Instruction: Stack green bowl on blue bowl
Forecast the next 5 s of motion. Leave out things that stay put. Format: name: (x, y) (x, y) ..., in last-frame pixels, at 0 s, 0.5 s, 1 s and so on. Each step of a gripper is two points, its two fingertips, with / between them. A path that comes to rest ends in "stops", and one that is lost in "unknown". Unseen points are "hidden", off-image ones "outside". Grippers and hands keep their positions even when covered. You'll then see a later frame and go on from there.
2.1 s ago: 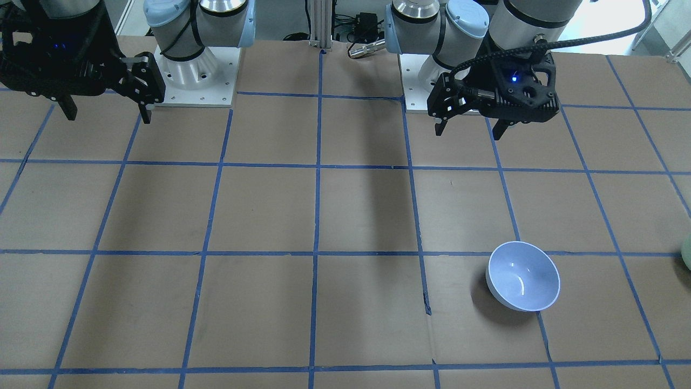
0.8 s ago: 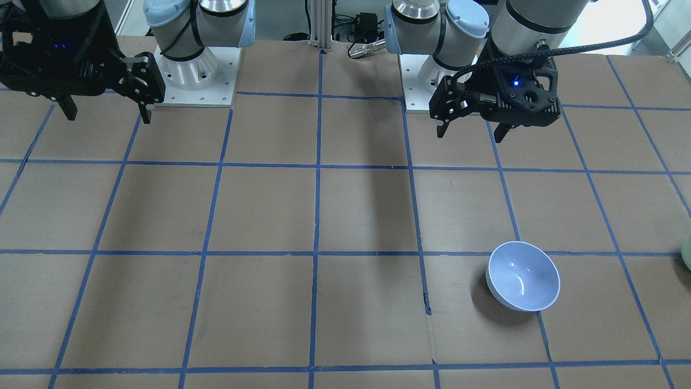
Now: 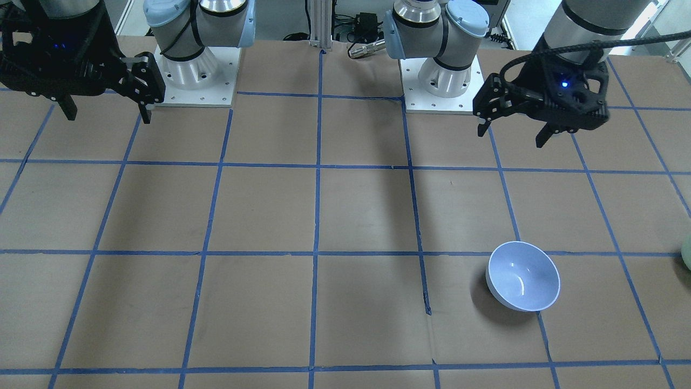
robot's left gripper: (550, 147)/(497, 136) (624, 156)/(573, 139) (681, 156)/(636, 133) outside/(680, 161) outside/(689, 185) outside/(681, 194) outside/(685, 204) outside/(683, 208) outside/(681, 211) outside/(685, 215) outside/(684, 219)

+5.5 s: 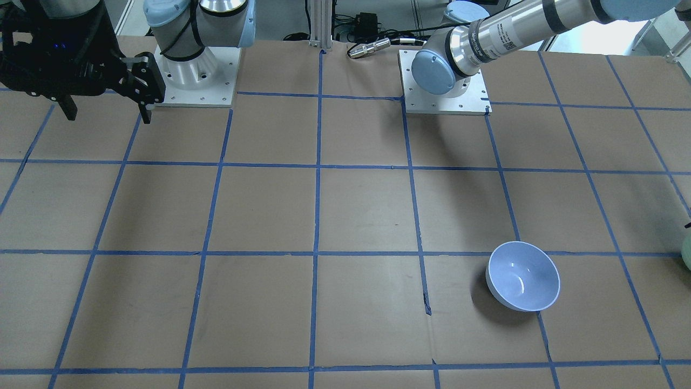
green bowl: (687, 254) (687, 254) (688, 253) (688, 254) (685, 257) (655, 260) (603, 262) (563, 262) (545, 267) (529, 273) (527, 273)
robot's left gripper: outside/(687, 225) outside outside outside outside (660, 238)/(659, 236) (583, 228)/(582, 226) (535, 231)/(534, 229) (526, 237)/(525, 234) (528, 245)/(519, 224) (538, 249)/(517, 212)

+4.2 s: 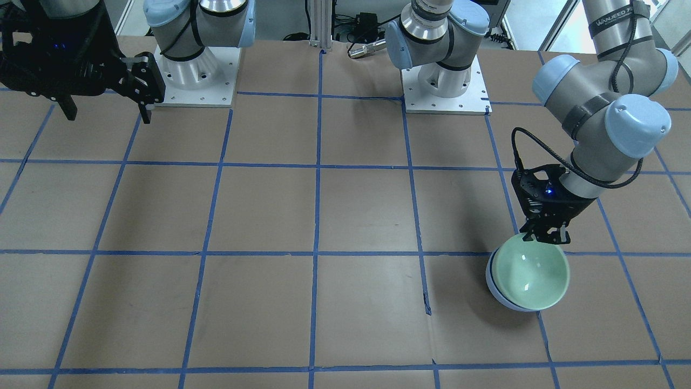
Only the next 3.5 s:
robot's left gripper: (525, 237)/(524, 234) (532, 249)/(519, 218) (537, 244)/(512, 206) (520, 210)/(483, 174) (511, 182)/(462, 159) (493, 160)/(441, 151) (489, 137)/(438, 133) (492, 135)/(441, 132)

